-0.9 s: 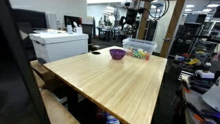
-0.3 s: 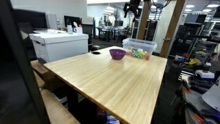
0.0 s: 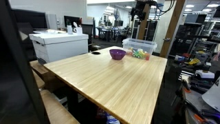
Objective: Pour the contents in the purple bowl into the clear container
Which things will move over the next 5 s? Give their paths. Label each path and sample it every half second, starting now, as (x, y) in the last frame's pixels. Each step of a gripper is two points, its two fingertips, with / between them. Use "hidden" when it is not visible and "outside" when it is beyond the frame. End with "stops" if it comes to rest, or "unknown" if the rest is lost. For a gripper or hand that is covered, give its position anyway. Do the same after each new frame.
gripper: (132, 21)/(139, 24) (139, 26)/(143, 29) (138, 26)/(143, 29) (139, 32)/(142, 35) (139, 38)/(141, 41) (139, 38)/(139, 40) (140, 42)/(138, 44) (141, 47)/(137, 48) (142, 48)/(138, 49) (142, 44)/(138, 46) (143, 34)/(139, 35)

